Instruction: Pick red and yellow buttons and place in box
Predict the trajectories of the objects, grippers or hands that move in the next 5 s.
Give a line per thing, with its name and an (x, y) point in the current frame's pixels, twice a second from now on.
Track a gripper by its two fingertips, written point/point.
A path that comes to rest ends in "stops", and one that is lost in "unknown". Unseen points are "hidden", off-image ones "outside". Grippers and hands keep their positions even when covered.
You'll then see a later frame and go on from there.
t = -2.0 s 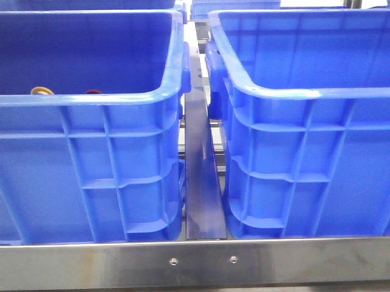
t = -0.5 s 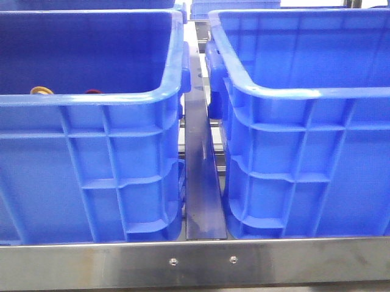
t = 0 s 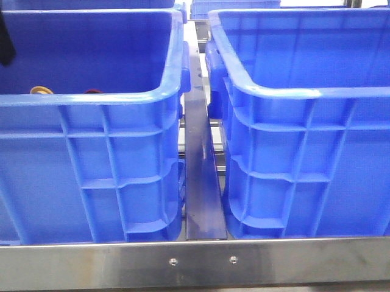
yellow push button: (37, 101) hidden (37, 101) (55, 60) (73, 20) (149, 11) (176, 9) stops
left gripper: (0, 66)/(7, 64) (0, 108)/(46, 106) (12, 114)/(33, 113) (35, 68)/(56, 65) (58, 21)/(79, 17) (131, 11)/(154, 6) (157, 10)/(180, 5) stops

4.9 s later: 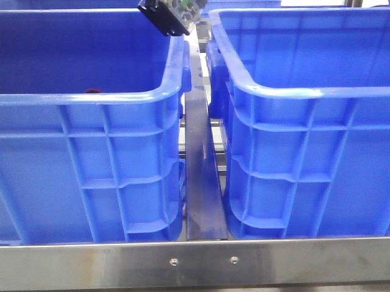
yellow push button: (176, 10) (176, 10) (175, 7) (199, 5) (260, 4) (307, 20) (321, 60) (319, 82) (318, 87) (323, 88) hidden
left gripper: (157, 10)/(180, 5) (157, 10)/(180, 5) (155, 8)/(184, 2) (154, 5)/(190, 0) (154, 3)/(200, 0) (154, 2)/(204, 0) stops
right gripper: outside outside outside outside outside (315, 2)/(340, 7) (312, 37)/(337, 40) (309, 64)/(333, 66) (305, 70)/(329, 73) (298, 73)/(327, 74) (297, 71)/(330, 74)

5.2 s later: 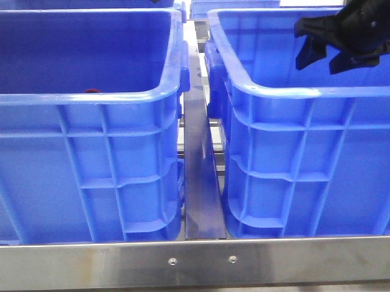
red push button: (88, 103) (88, 103) (88, 103) hidden hidden (90, 40) (139, 9) (199, 3) (199, 3) (199, 2) (257, 11)
left gripper: (155, 2)/(205, 0) (41, 16)/(95, 7) (40, 88)/(93, 88) (51, 117)/(99, 115) (65, 115)/(88, 113) (74, 69)/(98, 65) (126, 26)/(148, 18) (188, 21)/(211, 8) (188, 21)/(211, 8) (187, 20)/(211, 8) (185, 18)/(219, 7)
right gripper: (298, 69)/(331, 74) (308, 16)/(344, 22) outside outside outside outside outside outside outside outside outside

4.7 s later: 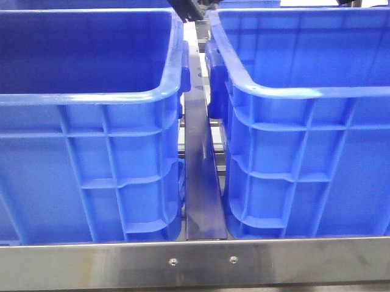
red push button: (199, 2) (295, 17) (367, 39) (383, 69) (376, 87) stops
left gripper: (187, 19)/(212, 7) (183, 17)/(223, 6) (181, 16)/(230, 5) (181, 17)/(230, 6) (181, 17)/(230, 6) (181, 17)/(230, 6) (180, 17)/(230, 6) (90, 25)/(129, 17) outside outside outside
right gripper: outside outside (371, 12)/(383, 16) (379, 45)/(389, 50) (364, 72)/(389, 75) (358, 81)/(389, 83) (366, 58)/(389, 62) outside outside outside outside

